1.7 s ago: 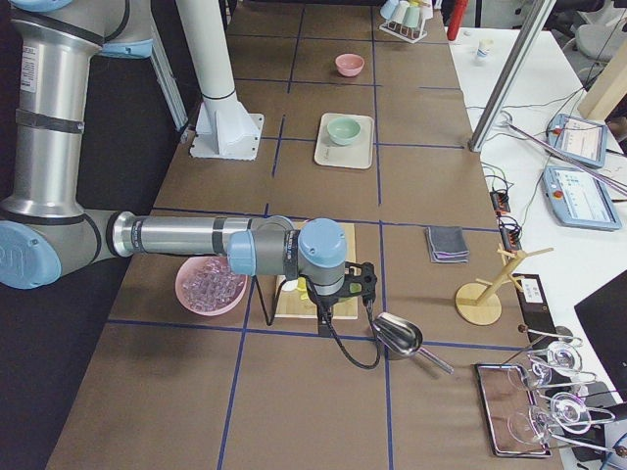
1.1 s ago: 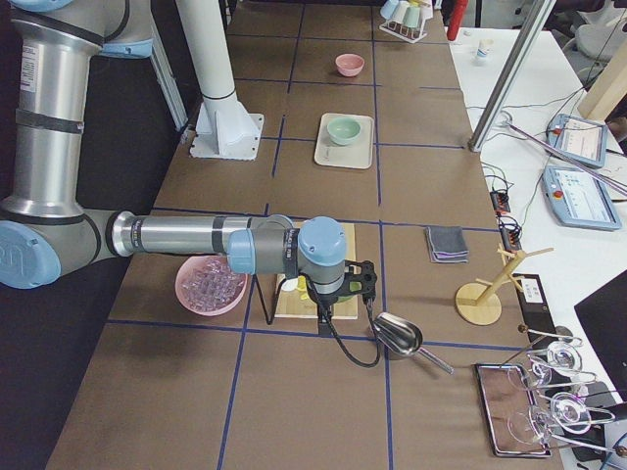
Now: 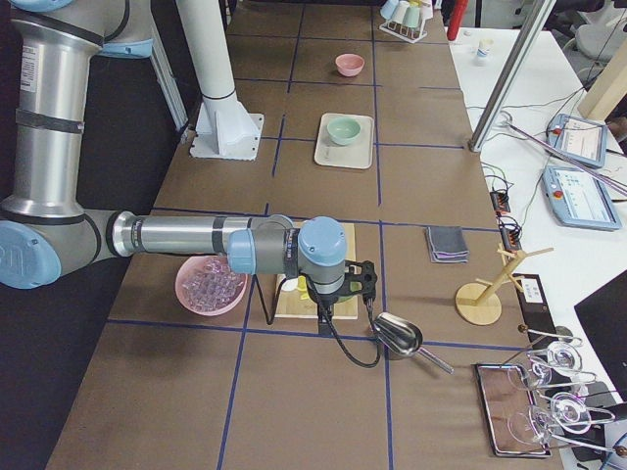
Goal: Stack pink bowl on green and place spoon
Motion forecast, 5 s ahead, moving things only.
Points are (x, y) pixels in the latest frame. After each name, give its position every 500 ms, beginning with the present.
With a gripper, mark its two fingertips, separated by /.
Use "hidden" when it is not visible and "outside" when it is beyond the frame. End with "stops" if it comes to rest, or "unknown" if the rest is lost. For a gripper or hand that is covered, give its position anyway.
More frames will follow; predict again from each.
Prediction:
small pink bowl: (350, 65) (350, 65) (350, 65) (350, 65) (350, 65) (350, 65) (350, 65) (353, 61) (359, 54) (365, 47) (366, 54)
robot's left gripper: outside outside outside (356, 2)/(353, 8) (355, 25)/(355, 33) (353, 46)/(355, 53) (351, 54)/(353, 61) (349, 58)/(350, 61) (348, 51)/(349, 51) (357, 41)/(358, 41) (366, 41)/(366, 41)
robot's right gripper: (327, 292)/(326, 327) (327, 292)/(326, 327) (327, 290)/(326, 325) (326, 291)/(326, 326) (329, 287)/(330, 322) (333, 283)/(334, 318) (335, 281)/(336, 316) (337, 279)/(339, 313) (341, 271)/(343, 306) (352, 256)/(351, 289) (357, 230)/(352, 260)

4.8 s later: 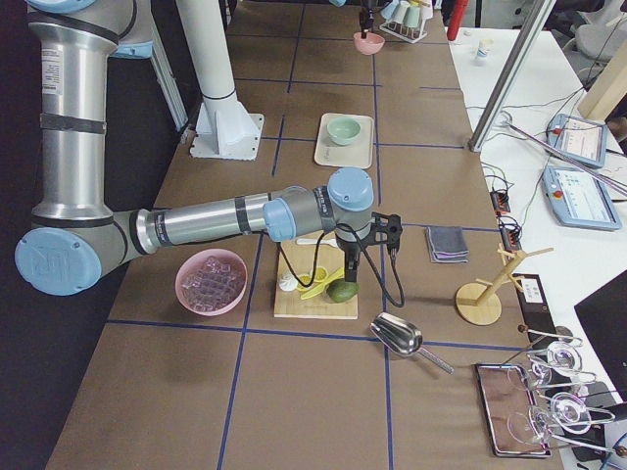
small pink bowl: (368, 43) (363, 67) (357, 86) (352, 102) (347, 118) (345, 122) stops
robot's left gripper: (365, 37)/(365, 38) (360, 55)/(361, 55) (346, 84)/(347, 84) (346, 102)/(346, 103) (340, 111)/(340, 111) (340, 112)/(340, 113) (339, 108)/(345, 114) (347, 84)/(356, 91) (349, 52)/(355, 60) (349, 45)/(354, 53) (349, 45)/(354, 52)
robot's right gripper: (357, 239)/(353, 271) (355, 224)/(349, 252) (352, 218)/(346, 246) (351, 217)/(345, 244) (351, 217)/(345, 244) (351, 217)/(345, 244) (351, 217)/(345, 244) (346, 219)/(341, 244) (331, 220)/(326, 243) (322, 225)/(319, 246) (322, 229)/(321, 250)

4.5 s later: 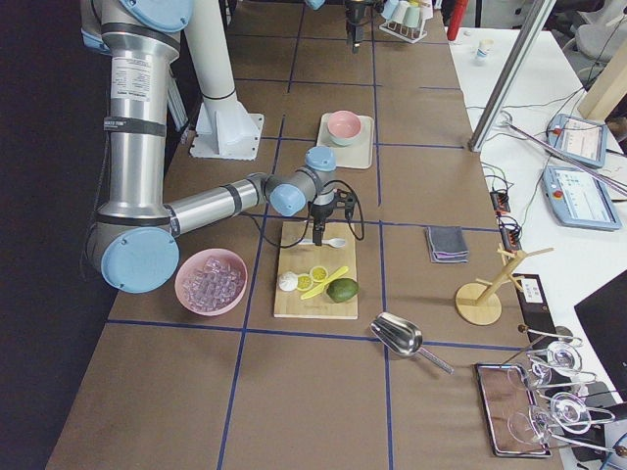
white spoon: (323, 242) (323, 242) (323, 242) (323, 242) (323, 242) (323, 242) (323, 242) (323, 242) (326, 236) (331, 222) (339, 184)
robot's left gripper: (349, 45)/(354, 53) (349, 45)/(354, 52) (349, 44)/(354, 52) (349, 44)/(354, 51) (350, 43)/(355, 51) (350, 43)/(355, 50) (350, 41)/(355, 48) (351, 40)/(356, 47) (351, 38)/(356, 45) (351, 38)/(356, 45) (348, 29)/(348, 37)
robot's right gripper: (323, 225)/(319, 246) (322, 229)/(321, 250) (322, 229)/(321, 249) (321, 238)/(320, 246) (320, 239)/(320, 246) (321, 239)/(320, 246) (320, 240)/(320, 247) (320, 240)/(319, 247) (320, 240)/(320, 244) (327, 220)/(326, 224) (336, 174)/(336, 178)

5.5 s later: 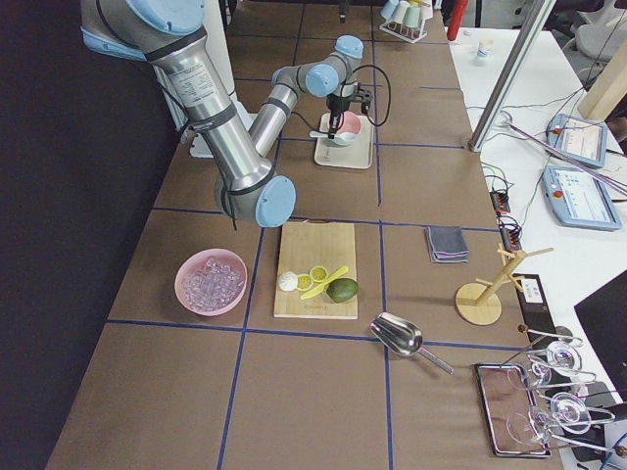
white spoon: (335, 136) (335, 124) (335, 112) (336, 120) (338, 128) stops
robot's left gripper: (345, 14)/(342, 23) (341, 8)/(338, 18) (340, 8)/(337, 18) (340, 8)/(337, 18) (340, 8)/(337, 18) (340, 8)/(337, 18) (340, 8)/(337, 18) (344, 5)/(340, 15) outside/(340, 9) outside/(340, 5) outside/(341, 2)
robot's right gripper: (332, 137)/(331, 140) (330, 115)/(329, 117) (332, 112)/(332, 114) (332, 115)/(332, 115) (332, 114)/(332, 115) (335, 104)/(331, 115) (343, 96)/(338, 112) (349, 111)/(348, 130) (352, 157)/(355, 178) (346, 224)/(354, 249) (332, 284)/(342, 316)

